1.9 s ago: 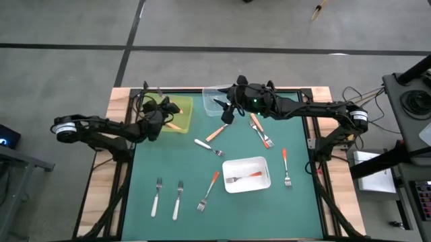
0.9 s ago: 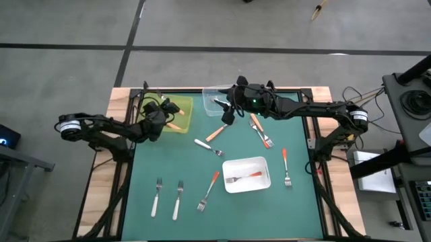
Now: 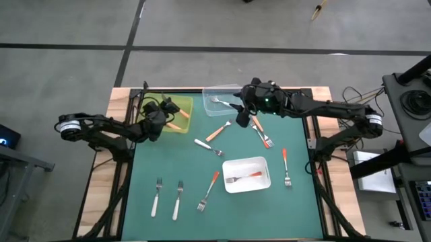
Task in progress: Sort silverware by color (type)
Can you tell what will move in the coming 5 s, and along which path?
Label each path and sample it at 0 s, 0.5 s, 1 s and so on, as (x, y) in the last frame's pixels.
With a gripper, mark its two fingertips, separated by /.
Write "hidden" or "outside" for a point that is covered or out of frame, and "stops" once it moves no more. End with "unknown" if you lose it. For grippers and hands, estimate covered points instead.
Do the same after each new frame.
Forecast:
robot's left gripper: (166, 99)/(170, 98) (166, 102)/(171, 100) (166, 103)/(172, 101) (167, 112)/(174, 111) (177, 110)/(183, 109) (183, 101)/(188, 106) (179, 110)/(179, 111) (170, 116)/(170, 116) (168, 111)/(168, 111) (168, 120)/(168, 120) (170, 115)/(170, 115)
robot's right gripper: (230, 104)/(234, 96) (237, 105)/(240, 98) (237, 106)/(240, 98) (237, 107)/(240, 99) (238, 109)/(241, 101) (243, 110)/(247, 102) (251, 93)/(253, 90) (255, 88)/(255, 88) (252, 91)/(252, 91) (250, 94)/(250, 94) (246, 99)/(246, 98)

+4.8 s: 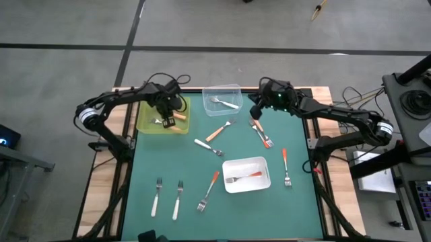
fork with light wooden handle: (172, 114) (172, 114) (172, 114) (168, 116) (166, 121) stops
robot's left gripper: (170, 116)/(170, 116) (171, 111)/(171, 111) (173, 109)/(173, 109) (168, 117)/(168, 117) (165, 117)/(165, 117) (168, 122)/(168, 122) (168, 119)/(168, 119) (193, 111)/(193, 111) (204, 111)/(204, 111) (206, 109)/(206, 109) (208, 105)/(208, 105)
robot's right gripper: (247, 96)/(247, 96) (246, 100)/(247, 100) (247, 101)/(247, 101) (247, 103)/(248, 102) (247, 103)/(247, 102) (247, 102)/(247, 102) (247, 102)/(247, 102) (247, 113)/(247, 113) (274, 144)/(274, 144) (291, 169)/(291, 169) (285, 164)/(286, 164)

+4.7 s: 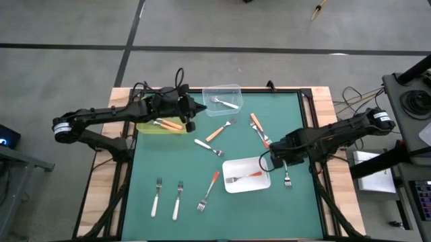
fork with red-orange handle: (286, 167) (286, 167) (287, 167) (288, 166) (288, 166) (288, 161) (280, 140) (267, 121) (254, 110) (246, 107) (245, 106)
robot's left gripper: (206, 108)/(206, 108) (208, 103)/(208, 103) (207, 101)/(207, 101) (207, 101)/(207, 101) (207, 102)/(207, 102) (207, 102)/(207, 102) (207, 102)/(207, 102) (211, 108)/(211, 108) (210, 110)/(210, 110) (213, 111)/(214, 113) (231, 108)/(233, 119)
robot's right gripper: (291, 165)/(291, 165) (285, 165)/(286, 165) (283, 164)/(287, 164) (284, 163)/(289, 163) (285, 163)/(288, 162) (288, 160)/(288, 160) (280, 131)/(280, 131) (268, 113)/(268, 113) (248, 106)/(248, 105) (247, 102)/(247, 102) (245, 102)/(245, 102)

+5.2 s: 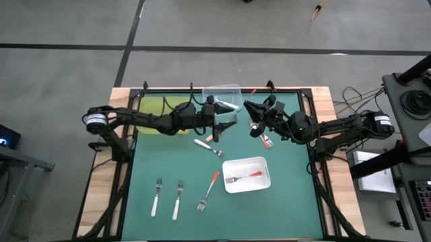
fork with red-orange handle: (244, 106) (242, 107) (240, 108) (237, 110) (228, 120) (218, 129) (213, 131) (213, 129) (215, 130) (220, 133) (231, 145)
robot's left gripper: (234, 111)/(236, 121) (239, 108)/(241, 116) (238, 111)/(238, 111) (228, 110)/(228, 110) (200, 128)/(200, 128) (201, 138)/(201, 138) (201, 139)/(201, 139) (202, 138)/(202, 138) (204, 136)/(204, 136) (206, 127)/(207, 130) (204, 107)/(205, 114)
robot's right gripper: (244, 102)/(244, 102) (244, 102)/(244, 102) (244, 103)/(244, 102) (240, 108)/(244, 104) (233, 127)/(234, 121) (219, 134)/(217, 127) (212, 130)/(210, 125) (212, 128)/(211, 123) (212, 126)/(212, 126) (217, 127)/(217, 127) (228, 147)/(228, 147)

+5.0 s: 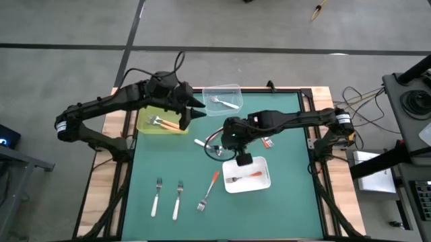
fork with red-orange handle: (231, 145) (236, 163) (242, 166) (246, 169) (245, 172) stops
robot's right gripper: (228, 147)/(228, 147) (235, 166)/(235, 166) (247, 171)/(247, 171) (244, 172)/(244, 172) (242, 173)/(241, 173) (243, 174)/(243, 172) (244, 173)/(244, 170) (245, 172)/(244, 169) (242, 178)/(241, 172) (243, 180)/(242, 175) (243, 178)/(242, 176)

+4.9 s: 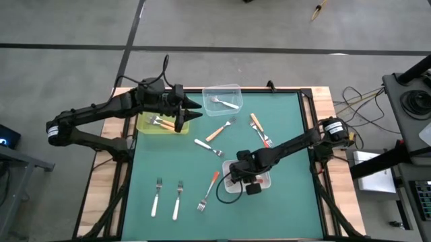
robot's left gripper: (201, 107)/(202, 114) (201, 107)/(202, 114) (201, 107)/(202, 114) (201, 107)/(202, 114) (200, 115)/(201, 121) (192, 138)/(194, 143) (186, 170)/(191, 174) (178, 195)/(184, 198) (174, 200)/(180, 202) (174, 201)/(178, 202) (178, 200)/(179, 200)
robot's right gripper: (243, 178)/(242, 175) (243, 177)/(243, 177) (246, 175)/(246, 175) (250, 176)/(249, 173) (251, 171)/(250, 167) (249, 153)/(248, 149) (248, 131)/(248, 128) (249, 125)/(249, 122) (250, 127)/(250, 124) stops

